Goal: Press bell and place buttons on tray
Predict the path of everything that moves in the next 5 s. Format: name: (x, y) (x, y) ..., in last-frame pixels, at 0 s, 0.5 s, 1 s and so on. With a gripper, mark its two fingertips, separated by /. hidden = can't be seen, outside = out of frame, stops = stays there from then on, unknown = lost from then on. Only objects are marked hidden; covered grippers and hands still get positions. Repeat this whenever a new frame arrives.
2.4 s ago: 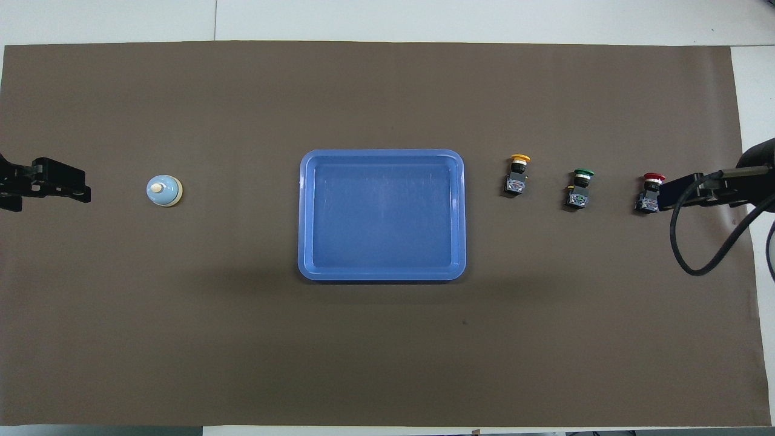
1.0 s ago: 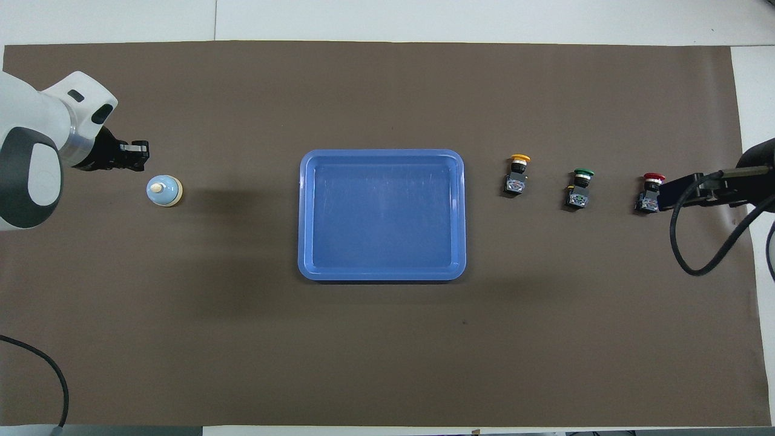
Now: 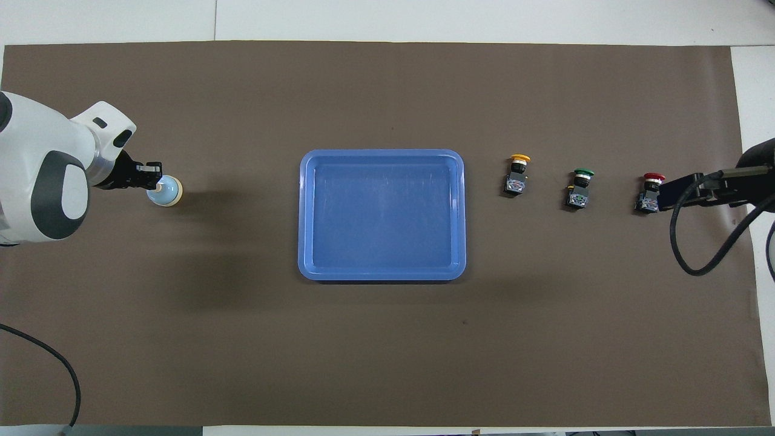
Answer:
left gripper: (155, 183)/(155, 188) (153, 184)/(153, 188) (133, 177)/(133, 182) (85, 178)/(85, 185) (86, 189)/(86, 198) (86, 195)/(86, 204) (87, 198)/(86, 207) stops
right gripper: (659, 189)/(660, 207) (659, 189)/(660, 207) (659, 189)/(660, 207) (659, 191)/(659, 210) (653, 193)/(653, 212) (596, 196)/(597, 215) (550, 191)/(551, 207) (514, 178)/(517, 194) (507, 176)/(522, 184) (508, 176)/(525, 180) (507, 172)/(523, 175)

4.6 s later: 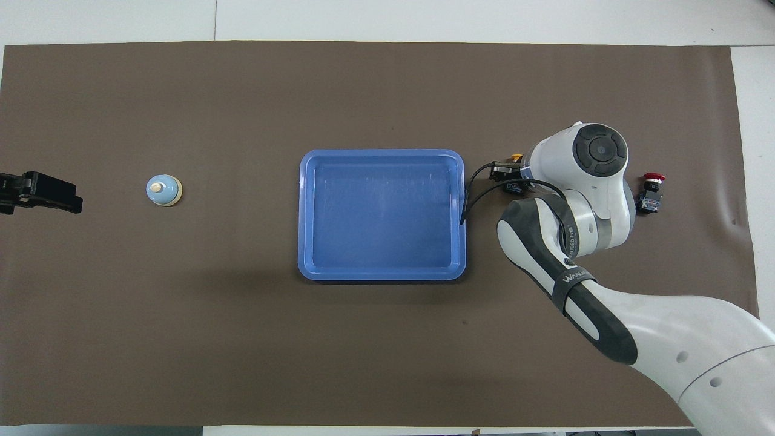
yellow-capped push button: (516, 174) (514, 168) (476, 173) hidden hidden hidden hidden (425, 214) stops
right gripper: (509, 176)/(524, 179) (507, 170)/(522, 174) (469, 176)/(485, 179) (421, 203)/(437, 207) (418, 213)/(434, 217) (416, 214)/(437, 219) (445, 187)/(463, 195) (486, 171)/(504, 179) (540, 167)/(560, 173) (567, 176)/(588, 182) (570, 189)/(588, 193)

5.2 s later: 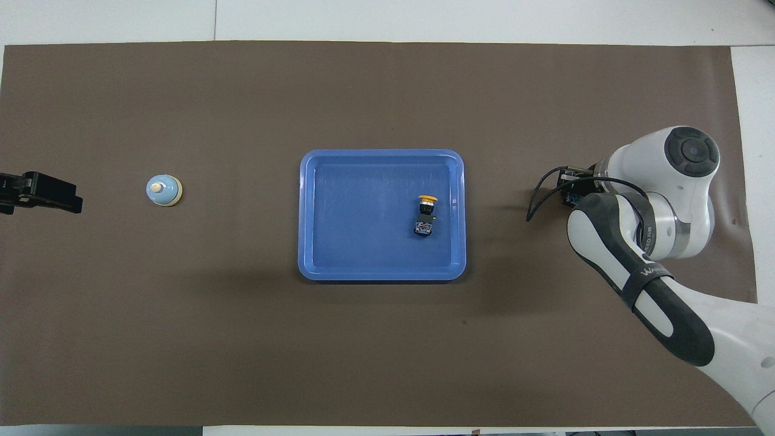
green-capped push button: (579, 189) (559, 173) hidden hidden hidden hidden hidden (383, 214) stops
right gripper: (572, 190)/(587, 194) (551, 175)/(566, 179) (459, 189)/(475, 193) (390, 210)/(406, 214) (370, 215)/(385, 218) (373, 214)/(390, 218) (371, 214)/(391, 219) (382, 196)/(403, 203) (464, 164)/(484, 171) (615, 156)/(635, 162) (632, 174)/(654, 178)

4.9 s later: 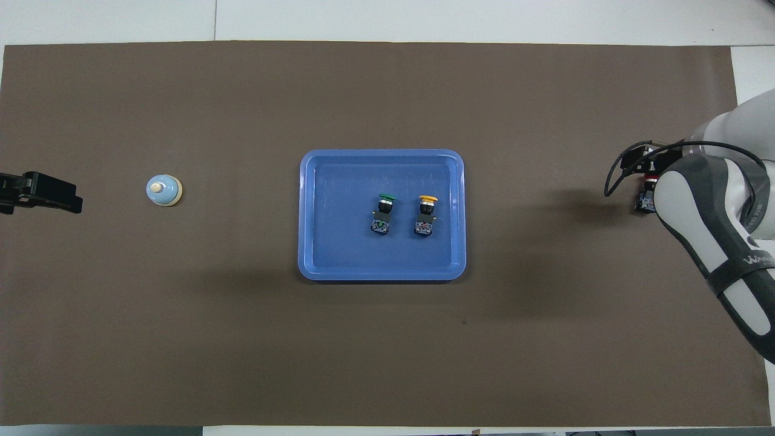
red-capped push button: (650, 193) (650, 193) (650, 193) (647, 191) (581, 171) (454, 200) hidden hidden hidden hidden (335, 229)
right gripper: (630, 168)/(651, 173) (639, 192)/(661, 196) (639, 194)/(660, 199) (638, 194)/(655, 198) (573, 174)/(589, 178) (446, 202)/(461, 206) (352, 220)/(368, 223) (330, 224)/(346, 226) (325, 229)/(343, 230) (339, 207)/(360, 210) (383, 163)/(403, 169)

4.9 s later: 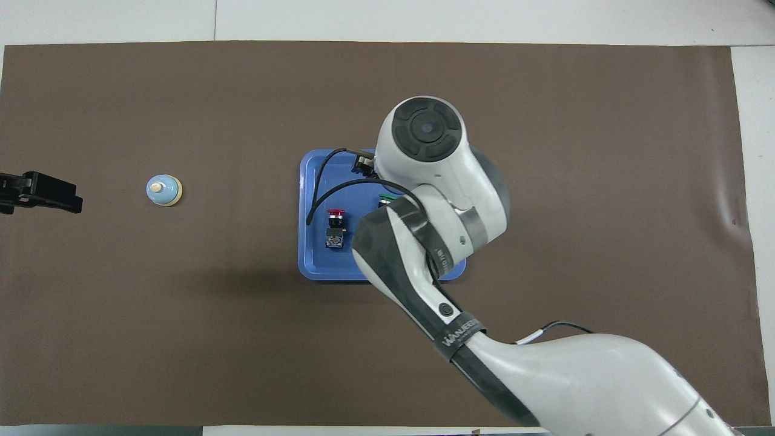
left gripper: (82, 201)/(81, 210) (82, 201)/(81, 210) (82, 201)/(81, 210) (82, 201)/(81, 210) (82, 201)/(81, 210) (97, 182)/(95, 189) (122, 165)/(121, 171) (144, 170)/(143, 175) (155, 181)/(154, 186) (141, 181)/(140, 186) (98, 187)/(97, 194)
right gripper: (361, 170)/(381, 176) (461, 140)/(476, 149) (493, 138)/(505, 148) (605, 145)/(607, 163) (686, 180)/(685, 199) stops

